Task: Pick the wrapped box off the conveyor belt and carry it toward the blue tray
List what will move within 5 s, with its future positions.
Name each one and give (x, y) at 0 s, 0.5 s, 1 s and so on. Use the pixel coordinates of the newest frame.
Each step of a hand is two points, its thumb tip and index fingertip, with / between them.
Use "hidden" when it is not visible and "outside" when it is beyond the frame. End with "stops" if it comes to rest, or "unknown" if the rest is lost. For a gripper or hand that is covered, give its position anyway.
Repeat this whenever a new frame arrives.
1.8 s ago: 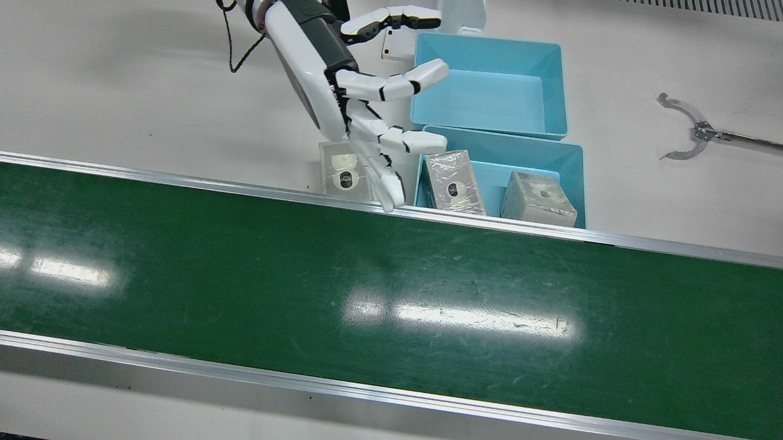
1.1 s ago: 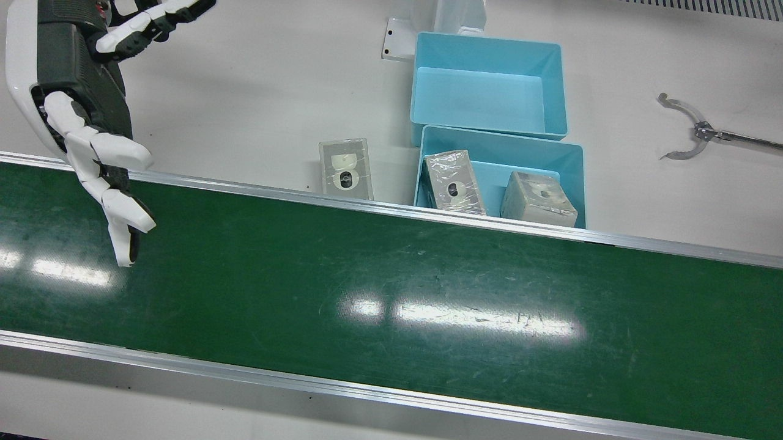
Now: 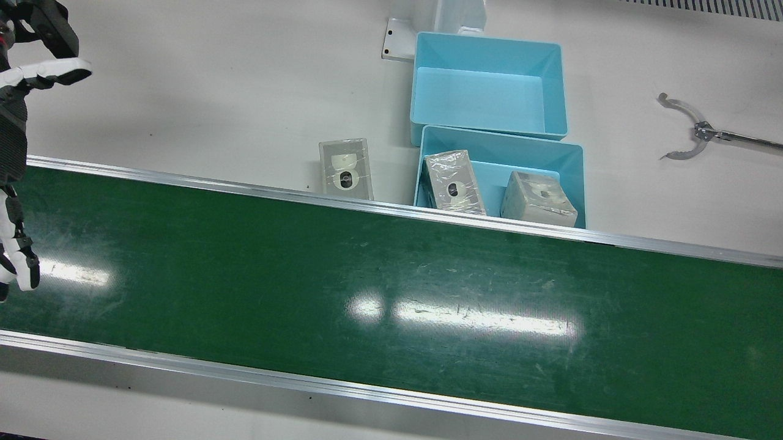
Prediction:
plastic-wrapped white box: hidden hidden (779, 348) (772, 347) (762, 345) (752, 342) (735, 338) (717, 333) (694, 328) (665, 324) (635, 319)
five-fingered robot hand: (91, 70)/(34, 282) (123, 95)/(58, 281) (156, 120)/(81, 279) (190, 133)/(123, 279) (225, 142)/(171, 280) (260, 150)/(219, 281) (277, 158)/(240, 284) (290, 166)/(257, 288) (298, 169)/(263, 294) (295, 168)/(255, 304) (293, 166)/(249, 311)

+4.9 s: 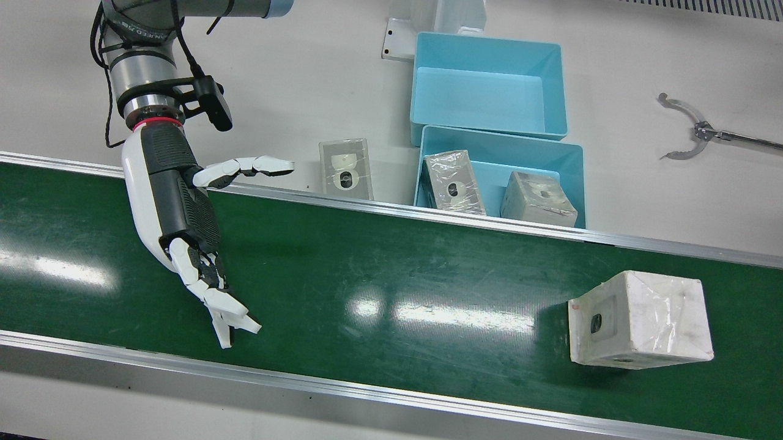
plastic-wrapped white box: (640, 320) (610, 316) (579, 311) (547, 306) (515, 302) (484, 297) (452, 292) (420, 288) (388, 284) (355, 279) (331, 268)
five-fingered robot hand: (294, 166)/(248, 312) (291, 164)/(249, 308) (285, 163)/(244, 314) (277, 164)/(233, 325) (274, 168)/(229, 334) (282, 175)/(237, 334) (289, 179)/(241, 333) (301, 183)/(251, 325) (310, 187)/(260, 319) (311, 195)/(264, 321) (315, 194)/(271, 305)

